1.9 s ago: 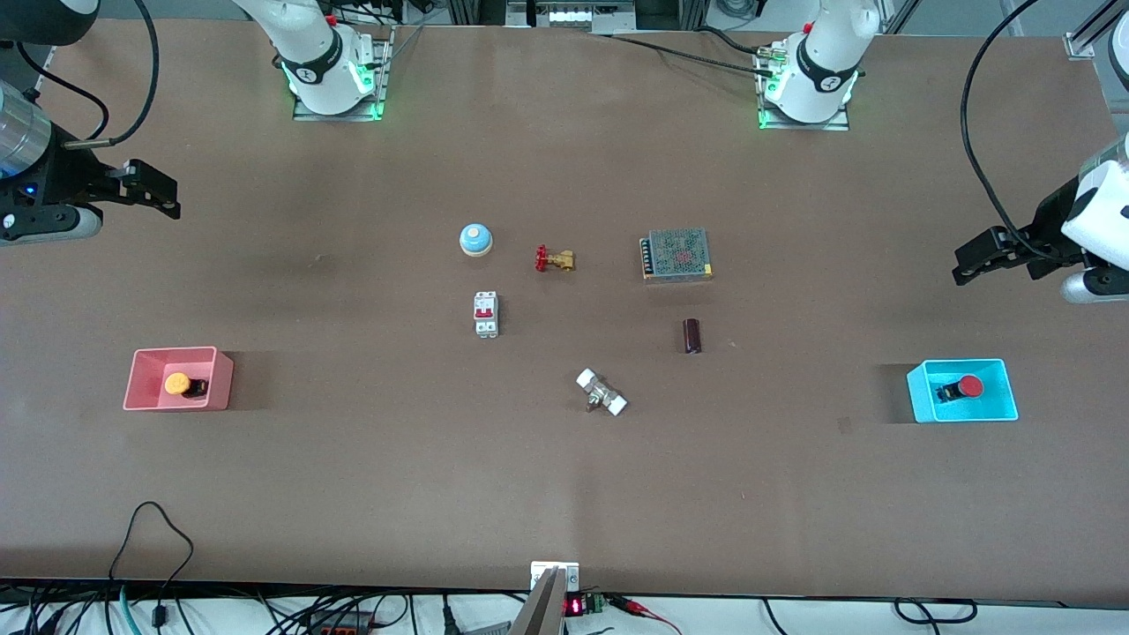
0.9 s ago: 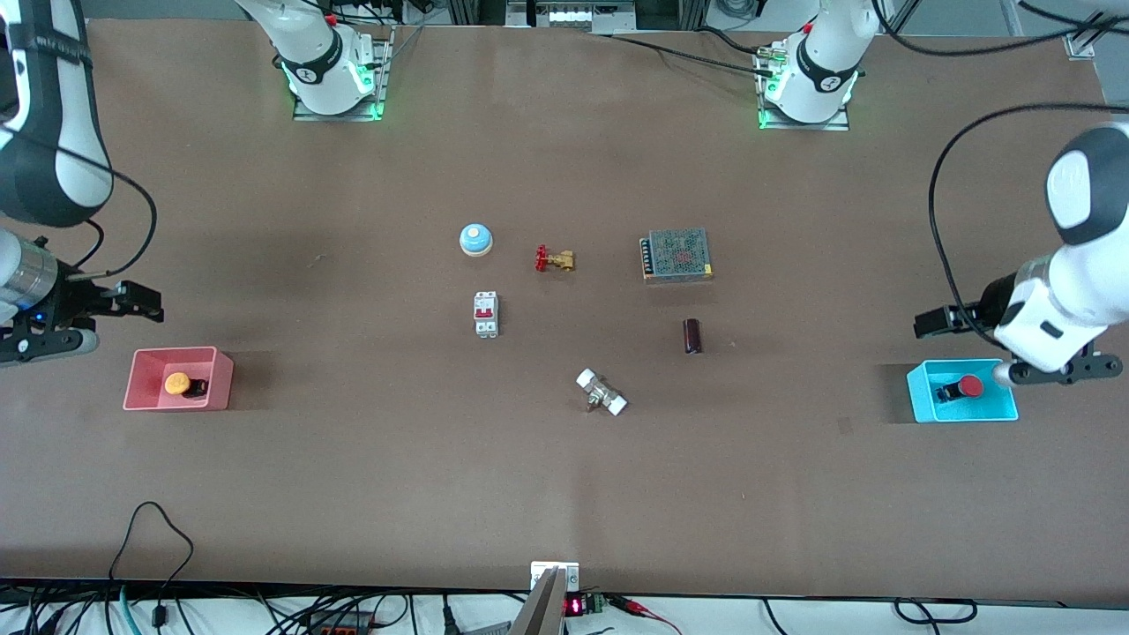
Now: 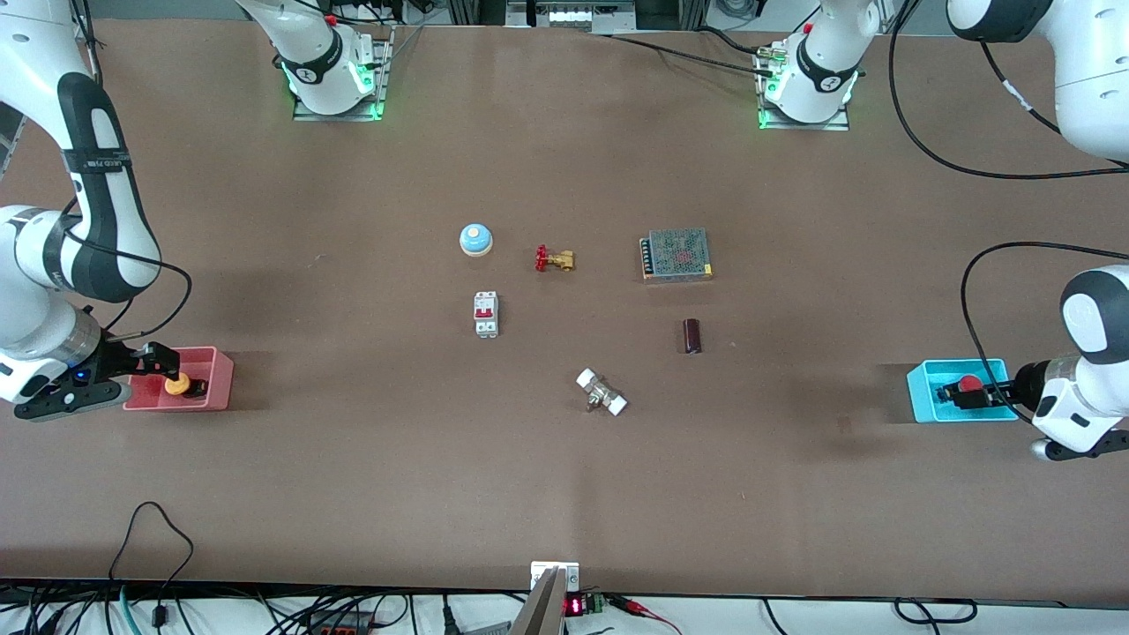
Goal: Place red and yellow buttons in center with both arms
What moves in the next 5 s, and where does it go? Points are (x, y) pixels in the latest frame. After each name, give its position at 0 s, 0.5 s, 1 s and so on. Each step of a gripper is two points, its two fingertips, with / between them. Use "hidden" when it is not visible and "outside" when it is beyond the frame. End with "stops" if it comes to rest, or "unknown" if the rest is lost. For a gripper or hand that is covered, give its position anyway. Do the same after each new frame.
yellow push button: (185, 385) (185, 385) (185, 385) (185, 385) (185, 385) (185, 385) (185, 385) (185, 385) (185, 385) (186, 368) (208, 327)
red push button: (960, 388) (960, 388) (960, 388) (960, 388) (960, 388) (960, 388) (960, 388) (974, 383) (911, 369) (851, 353) (820, 338)
robot's left gripper: (956, 400)/(1004, 391) (957, 397)/(1006, 393) (952, 391)/(1001, 392) (944, 381)/(990, 382) (936, 379)/(982, 380) (935, 383)/(978, 385) (944, 384)/(964, 386) (958, 378)/(979, 380) (915, 347)/(937, 352) (828, 347)/(848, 353) (810, 327)/(830, 333)
robot's right gripper: (117, 389)/(174, 377) (135, 391)/(188, 379) (147, 393)/(198, 380) (144, 399)/(196, 386) (147, 400)/(199, 387) (152, 400)/(197, 388) (158, 399)/(195, 390) (163, 399)/(195, 390) (171, 398)/(192, 392) (151, 391)/(172, 383) (179, 336)/(203, 330)

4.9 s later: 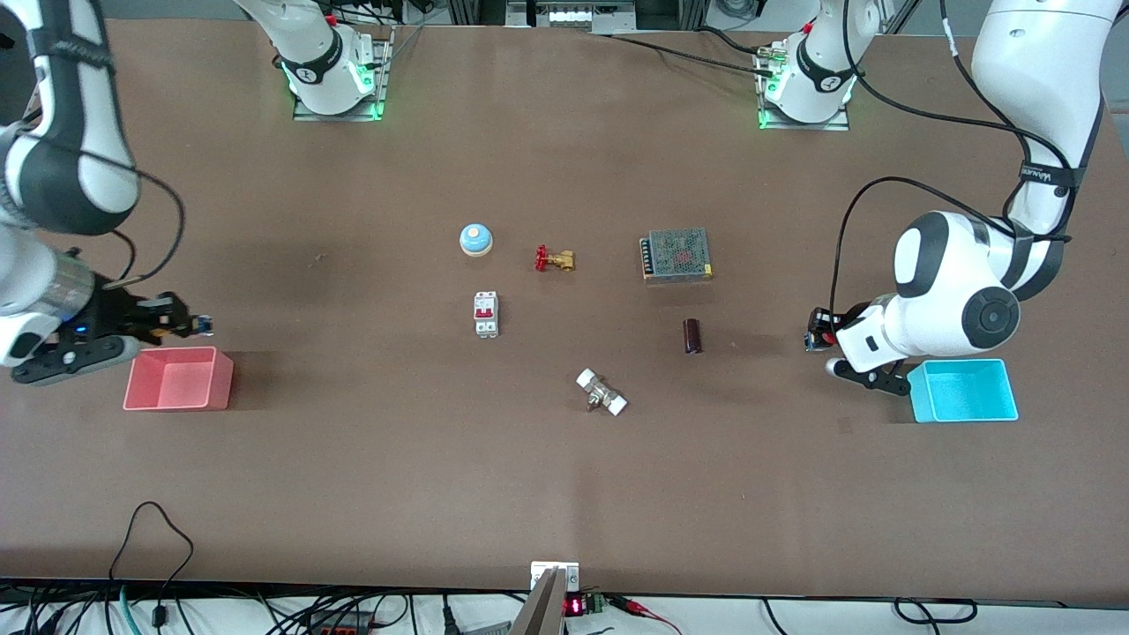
yellow push button: (187, 325) (314, 341) (348, 348) (357, 350) (364, 350) (371, 351) (376, 349) hidden hidden (376, 349) (376, 349)
robot's left gripper: (811, 327)/(830, 334) (800, 328)/(819, 334) (796, 329)/(815, 335) (790, 329)/(829, 340) (822, 342)/(871, 351) (880, 347)/(937, 349) (945, 340)/(1011, 336) (998, 306)/(1068, 300) (979, 272)/(1047, 268) (987, 274)/(1056, 270) (981, 259)/(1051, 256)
robot's right gripper: (158, 341)/(182, 334) (301, 349)/(324, 346) (324, 363)/(345, 360) (336, 367)/(357, 364) (341, 368)/(362, 366) (347, 369)/(367, 366) (356, 363)/(376, 361) (361, 361)/(382, 360) (355, 360)/(388, 357) (306, 355)/(362, 353) (118, 251)/(187, 251)

